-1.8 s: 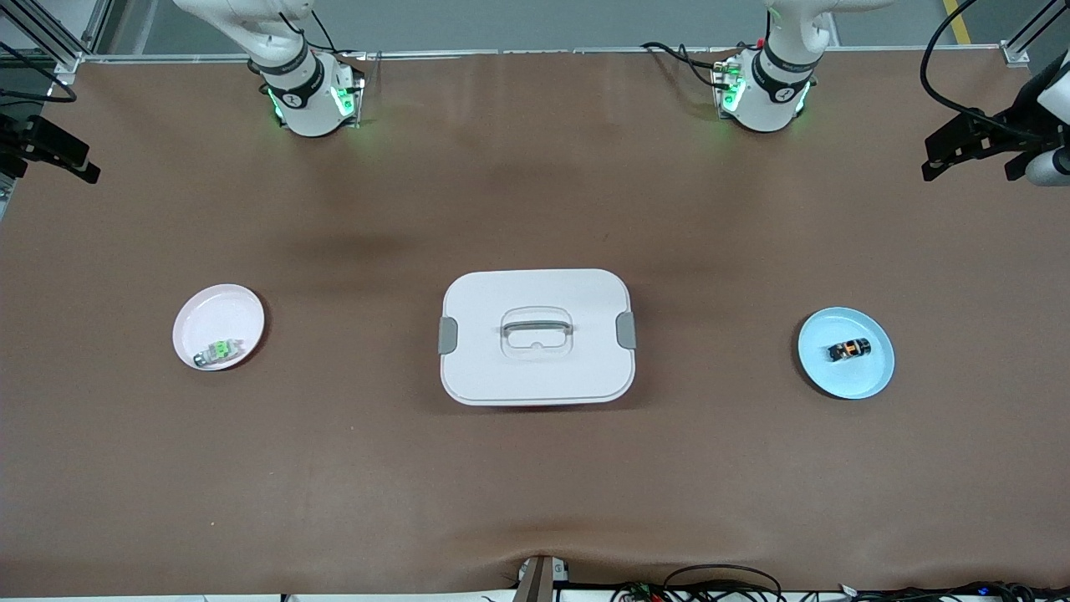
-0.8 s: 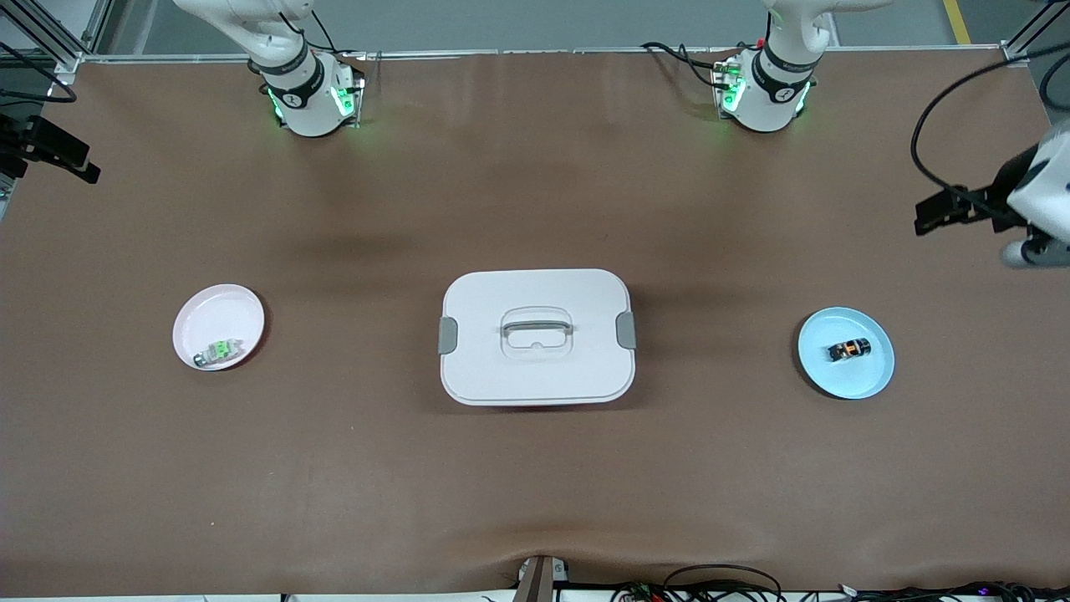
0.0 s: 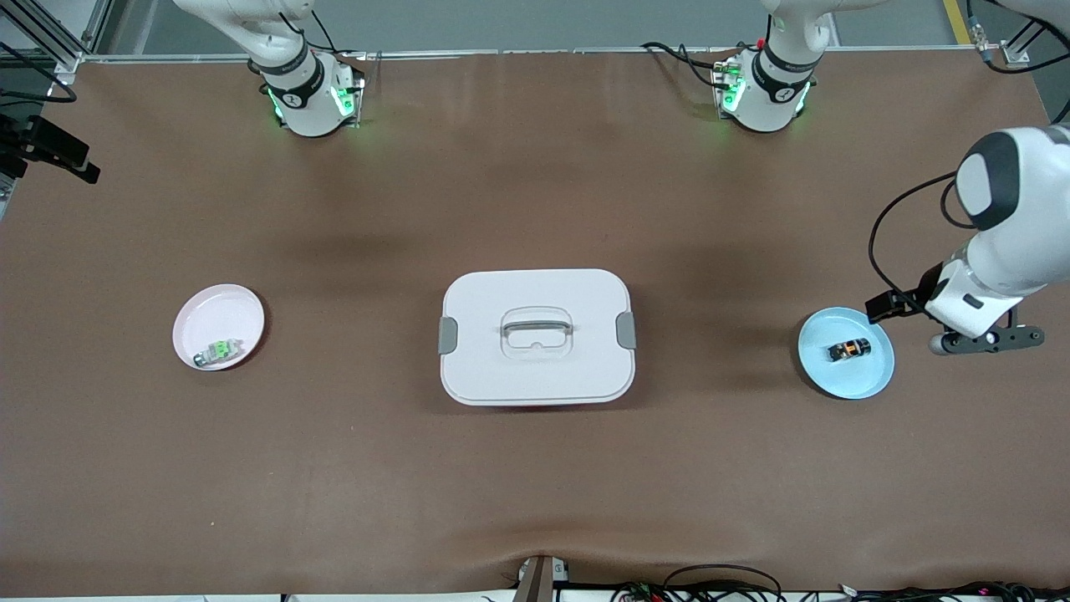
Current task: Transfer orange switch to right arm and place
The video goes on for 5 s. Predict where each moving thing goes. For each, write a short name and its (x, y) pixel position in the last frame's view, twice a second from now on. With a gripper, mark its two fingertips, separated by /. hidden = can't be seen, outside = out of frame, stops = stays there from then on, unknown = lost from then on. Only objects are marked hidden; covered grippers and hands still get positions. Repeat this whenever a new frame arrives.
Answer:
orange and black switch: (849, 350) (849, 350) (849, 350) (849, 350) (849, 350) (849, 350) (852, 351) (853, 340) (837, 316) (785, 290) (713, 278)
robot's left gripper: (873, 319)/(928, 314) (851, 344)/(899, 339) (842, 357)/(886, 351) (833, 358)/(876, 352) (833, 357)/(875, 350) (835, 355)/(876, 347) (840, 358)/(872, 353) (844, 348)/(880, 344) (827, 324)/(864, 318) (774, 292)/(810, 278) (700, 273)/(729, 248)
robot's right gripper: (27, 171)/(95, 177) (27, 171)/(95, 177) (27, 172)/(95, 177) (27, 172)/(95, 177) (27, 172)/(95, 177) (27, 172)/(95, 177) (28, 172)/(96, 178) (34, 175)/(101, 180) (89, 172)/(157, 171) (239, 143)/(295, 147) (379, 157)/(424, 163)

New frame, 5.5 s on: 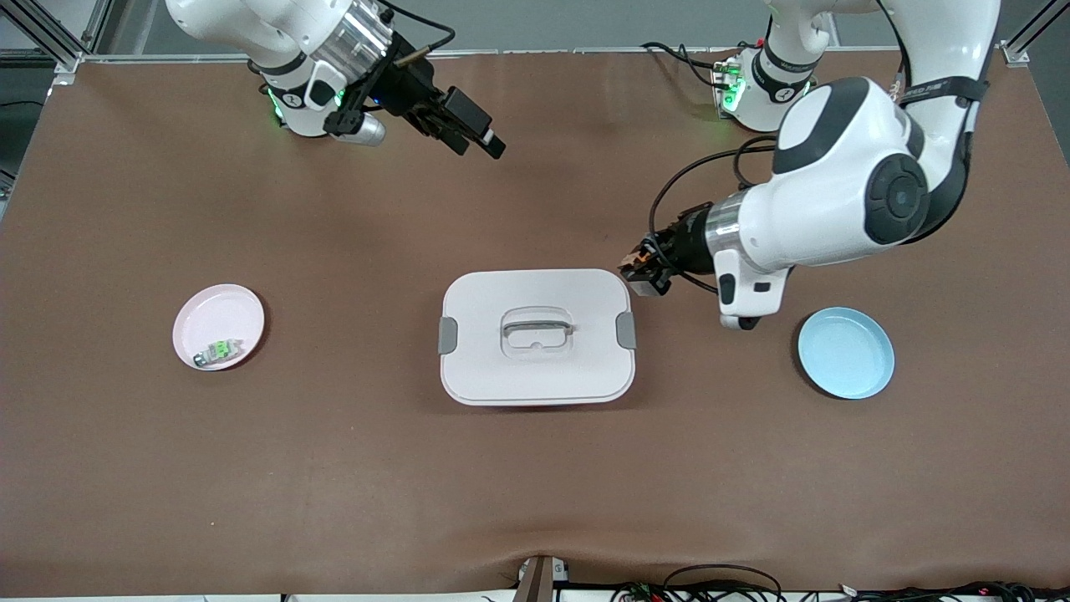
orange and black switch: (637, 266) (578, 252) (552, 240) (545, 237) stops
robot's left gripper: (625, 274)/(651, 241) (565, 260)/(588, 225) (540, 246)/(565, 212) (537, 245)/(562, 211) (535, 243)/(559, 209) (532, 241)/(557, 208) (532, 241)/(557, 207) (532, 241)/(557, 207) (532, 241)/(557, 207) (527, 240)/(557, 202) (529, 246)/(563, 201)
robot's right gripper: (468, 151)/(502, 155) (517, 185)/(547, 191) (535, 199)/(566, 205) (534, 211)/(565, 221) (539, 216)/(570, 227) (545, 221)/(571, 231) (554, 227)/(568, 232) stops

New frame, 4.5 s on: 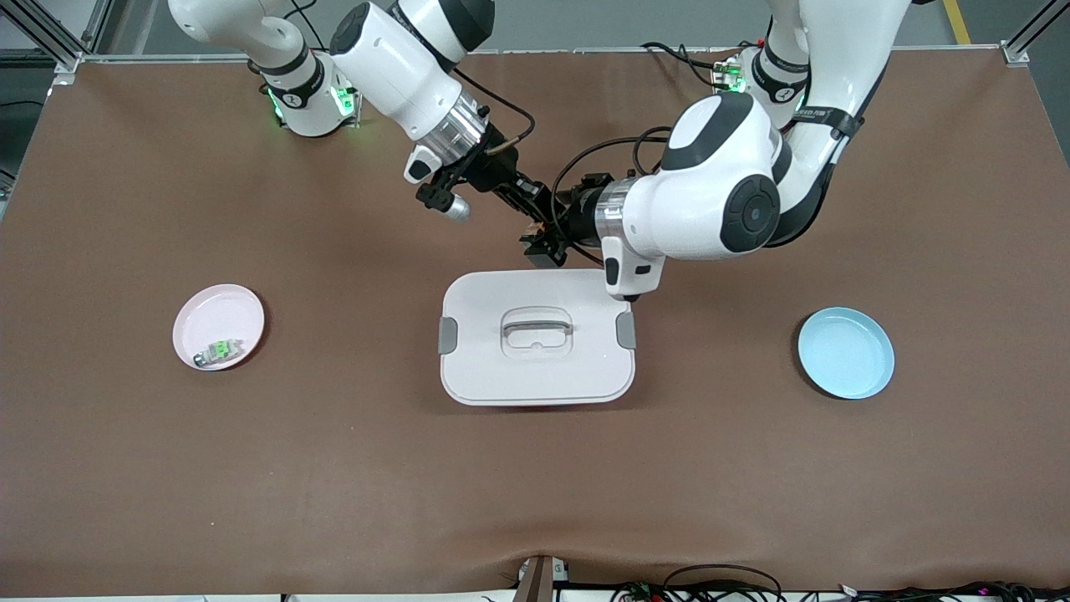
orange and black switch: (538, 234) (536, 234) (508, 212) (403, 193) (267, 203) (192, 222) (150, 249) (152, 276) (173, 291) (187, 297) (200, 299)
robot's left gripper: (526, 240)/(557, 200) (533, 249)/(566, 204) (631, 314)/(661, 267) (767, 363)/(809, 326) (849, 351)/(908, 329) (898, 283)/(971, 272) (929, 223)/(1005, 218) (924, 221)/(999, 215) stops
robot's right gripper: (553, 228)/(567, 233) (551, 227)/(566, 233) (520, 201)/(537, 206) (405, 180)/(428, 178) (254, 198)/(280, 187) (162, 223)/(188, 207) (126, 256)/(145, 235) (133, 289)/(148, 268) (161, 306)/(171, 286) (173, 313)/(182, 293) (189, 312)/(197, 293)

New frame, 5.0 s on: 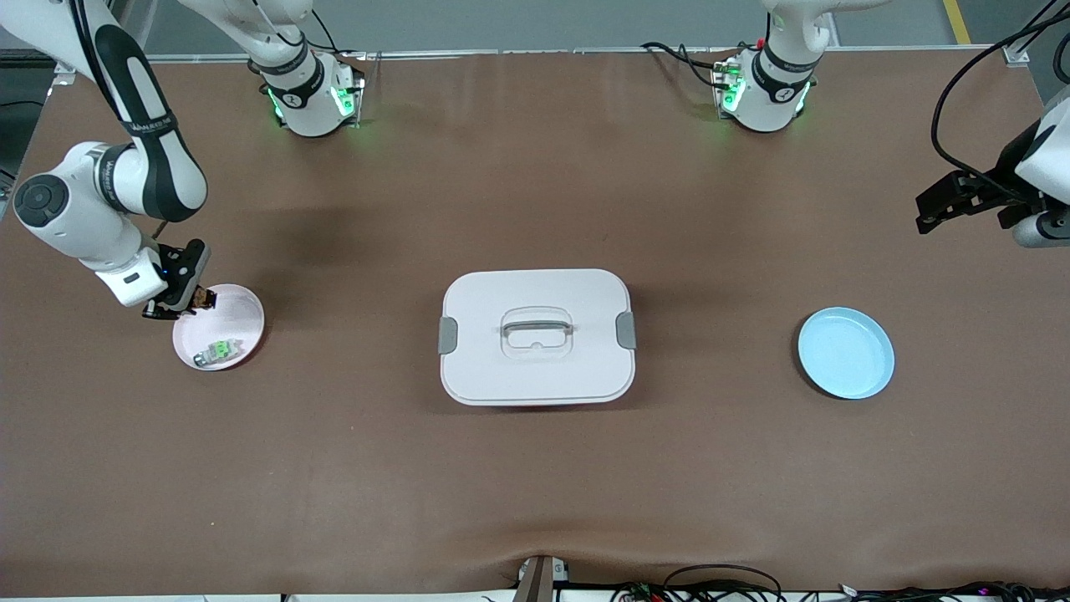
robot's left gripper: (923, 228)/(998, 222) (919, 227)/(994, 223) (919, 227)/(994, 222) (918, 225)/(992, 220) (915, 225)/(990, 220) (911, 220)/(986, 217) (911, 220)/(986, 216) (911, 219)/(986, 215) (914, 210)/(991, 206) (916, 203)/(992, 199) (918, 196)/(995, 191)
robot's right gripper: (189, 312)/(197, 293) (196, 318)/(204, 300) (205, 320)/(213, 303) (210, 322)/(217, 304) (209, 325)/(218, 302) (191, 340)/(208, 301) (165, 324)/(190, 283) (150, 312)/(191, 283) (140, 302)/(189, 302) (124, 303)/(177, 307) (92, 274)/(152, 279)

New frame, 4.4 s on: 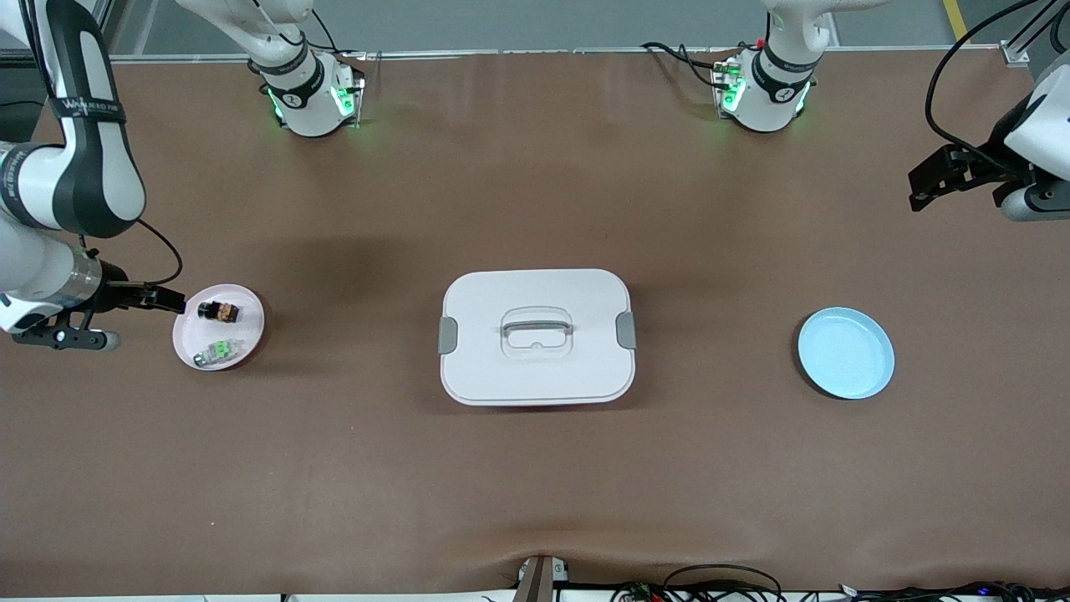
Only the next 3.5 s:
robot's left gripper: (915, 205)/(992, 201) (917, 198)/(994, 193) (920, 189)/(998, 184) (920, 186)/(998, 181) (920, 185)/(998, 181) (919, 185)/(997, 181) (914, 176)/(991, 173) (917, 165)/(992, 163)
robot's right gripper: (127, 304)/(179, 308) (99, 285)/(157, 290) (67, 228)/(132, 233) (64, 198)/(128, 203) (39, 192)/(107, 198) (26, 187)/(95, 193) (36, 197)/(104, 203) (36, 197)/(104, 202)

